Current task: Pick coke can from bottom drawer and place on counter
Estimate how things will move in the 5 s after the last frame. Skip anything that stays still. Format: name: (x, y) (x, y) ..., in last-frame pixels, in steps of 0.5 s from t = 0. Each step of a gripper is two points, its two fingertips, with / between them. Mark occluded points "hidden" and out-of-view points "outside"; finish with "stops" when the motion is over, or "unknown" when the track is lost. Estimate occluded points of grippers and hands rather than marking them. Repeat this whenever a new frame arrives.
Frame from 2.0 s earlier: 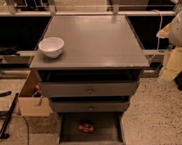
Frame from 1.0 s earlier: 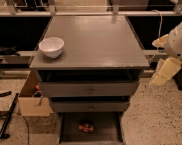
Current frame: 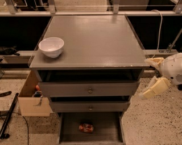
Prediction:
robot gripper: (145, 61)/(140, 97) (144, 63)/(138, 99) (138, 76)/(127, 108) (132, 88)/(117, 116) (128, 94)/(113, 119) (125, 98)/(110, 122) (122, 102)/(106, 126) (121, 102)/(106, 126) (120, 102)/(105, 126) (117, 105)/(104, 129) (115, 109)/(103, 131)

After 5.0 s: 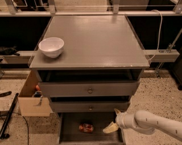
robot gripper: (115, 109)/(103, 131) (112, 109)/(102, 131) (106, 109)/(100, 131) (106, 112)/(100, 134) (106, 114)/(99, 137) (105, 117)/(98, 141) (104, 121)/(96, 144) (102, 120)/(93, 143) (98, 115)/(90, 137) (96, 114)/(88, 135) (96, 113)/(88, 133)

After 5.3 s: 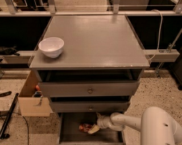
red coke can: (86, 128) (86, 128) (86, 128) (86, 128) (86, 128) (86, 129) (85, 129) (85, 129) (85, 129) (88, 126) (93, 124)
robot gripper: (96, 113)/(88, 132) (93, 114)/(86, 135) (90, 115)/(84, 136) (92, 118)/(85, 139) (94, 119)/(87, 140) (92, 123)/(87, 135) (91, 125)/(87, 134) (91, 125)/(87, 134) (91, 125)/(87, 134) (94, 121)/(91, 131) (98, 118)/(96, 129)

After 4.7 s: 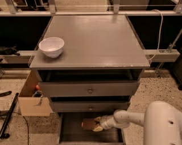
red coke can: (89, 125) (95, 124) (103, 125) (108, 125) (108, 125) (109, 126) (109, 127) (107, 112) (107, 92) (109, 94) (110, 91)
robot gripper: (95, 119)/(93, 130) (100, 119)/(98, 129) (108, 120)/(106, 130) (113, 120)/(111, 131) (114, 119)/(111, 132) (115, 119)/(112, 134) (115, 120)/(113, 136) (113, 105)/(111, 120) (114, 86)/(112, 99) (115, 87)/(113, 101) (117, 82)/(116, 99)

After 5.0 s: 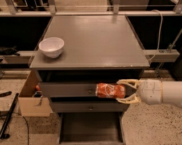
red coke can: (110, 91) (109, 89) (105, 78) (102, 62) (102, 51) (103, 47) (104, 50) (109, 58) (108, 57) (105, 51) (102, 48)
robot gripper: (117, 82)/(116, 99) (115, 81)/(114, 97) (111, 69)/(110, 85) (108, 53)/(108, 68) (108, 44)/(108, 57) (109, 41)/(108, 54) (111, 43)/(109, 57) (116, 53)/(113, 66) (115, 52)/(111, 65) (112, 45)/(109, 58) (109, 42)/(106, 55)

